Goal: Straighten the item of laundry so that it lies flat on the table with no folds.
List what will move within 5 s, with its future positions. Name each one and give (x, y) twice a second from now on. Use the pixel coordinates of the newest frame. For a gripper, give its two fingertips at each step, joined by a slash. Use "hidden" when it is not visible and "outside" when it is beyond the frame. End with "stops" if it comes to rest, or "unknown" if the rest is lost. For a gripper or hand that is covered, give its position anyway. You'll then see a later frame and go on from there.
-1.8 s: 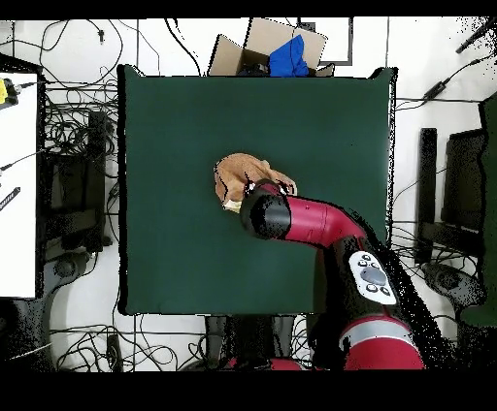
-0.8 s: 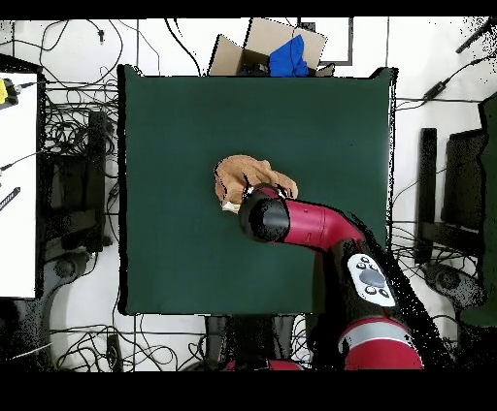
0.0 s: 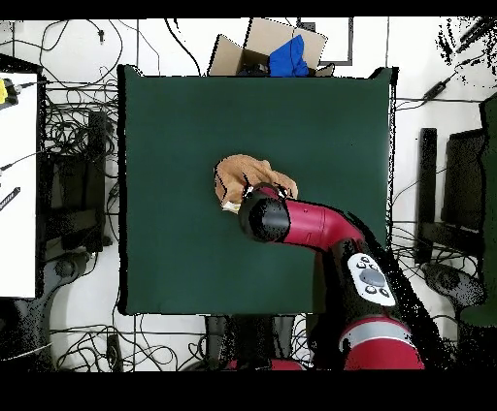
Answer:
gripper: (258, 186)/(273, 187) (258, 185)/(273, 186) (258, 185)/(273, 186) (257, 185)/(272, 186) (256, 185)/(271, 185) (256, 185)/(271, 185) (256, 184)/(271, 184) (254, 189)/(269, 190) (247, 202)/(262, 202) stops

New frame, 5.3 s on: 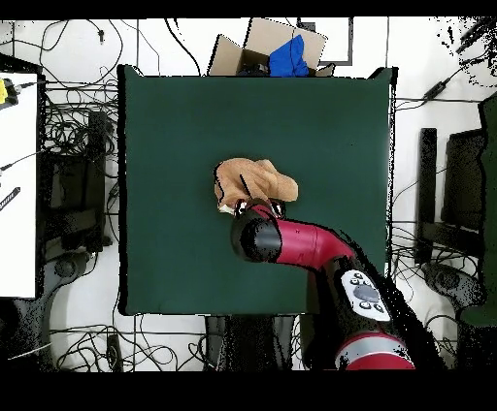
gripper: (252, 200)/(267, 200) (255, 198)/(270, 198) (268, 198)/(268, 198) (275, 199)/(275, 199) (274, 199)/(274, 199) (274, 199)/(274, 199) (269, 199)/(273, 199) (261, 197)/(276, 198) (261, 197)/(276, 198) (251, 196)/(266, 196) (238, 196)/(253, 195)

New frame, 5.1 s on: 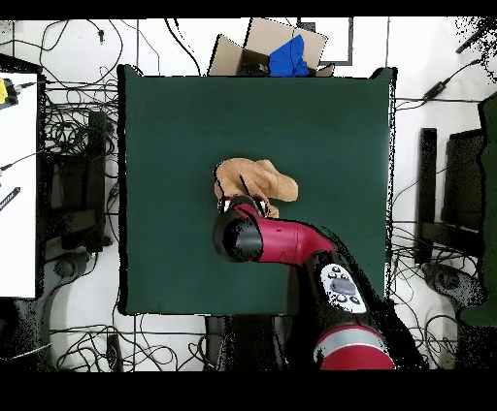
gripper: (238, 196)/(253, 195) (242, 194)/(257, 193) (258, 192)/(273, 192) (264, 193)/(278, 193) (262, 194)/(277, 194) (261, 194)/(271, 194) (264, 194)/(267, 194) (258, 195)/(272, 194) (254, 204)/(268, 204) (259, 211)/(274, 211) (264, 216)/(279, 216)

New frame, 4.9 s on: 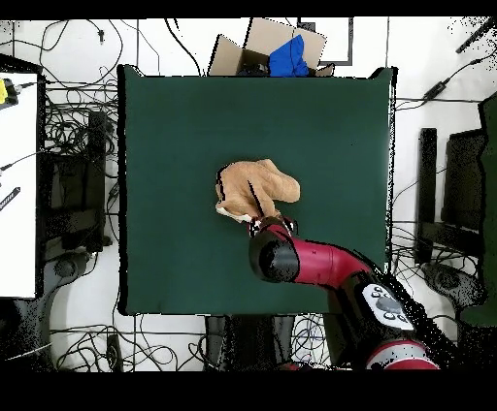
gripper: (264, 216)/(278, 216) (264, 216)/(279, 216) (262, 209)/(277, 209) (253, 203)/(269, 202) (234, 207)/(250, 206) (222, 213)/(236, 211) (225, 213)/(239, 211) (248, 202)/(263, 202) (263, 197)/(279, 197) (258, 199)/(274, 199) (253, 203)/(268, 203)

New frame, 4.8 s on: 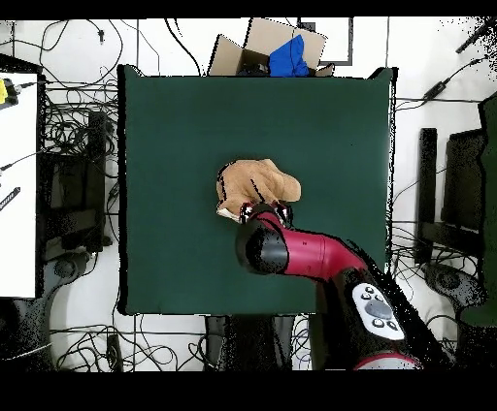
tan towel: (256, 193) (256, 193) (256, 193) (256, 193) (256, 193) (256, 193) (256, 193) (256, 194) (254, 202) (251, 211) (246, 220)
gripper: (257, 201)/(273, 201) (246, 205)/(261, 204) (233, 208)/(248, 207) (231, 209)/(246, 207) (232, 205)/(246, 204) (239, 203)/(239, 203) (239, 203)/(239, 203) (239, 208)/(239, 208) (237, 222)/(237, 222) (232, 239)/(232, 239) (228, 254)/(228, 254)

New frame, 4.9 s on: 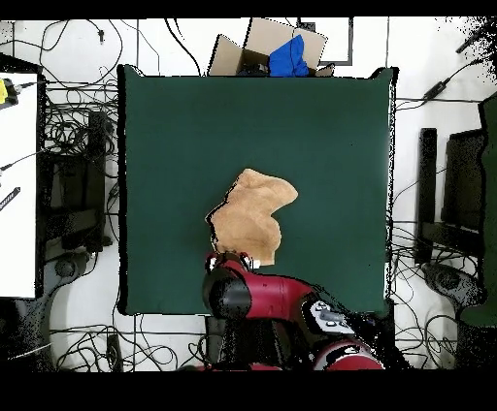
tan towel: (247, 219) (244, 224) (243, 227) (242, 229) (243, 230) (245, 228) stops
gripper: (228, 253)/(228, 253) (226, 261)/(226, 261) (225, 266)/(225, 266) (225, 269)/(225, 269) (228, 271)/(228, 271) (237, 266)/(237, 266) (244, 254)/(244, 254) (247, 247)/(247, 247) (247, 251)/(247, 251) (247, 253)/(247, 253) (245, 256)/(245, 256)

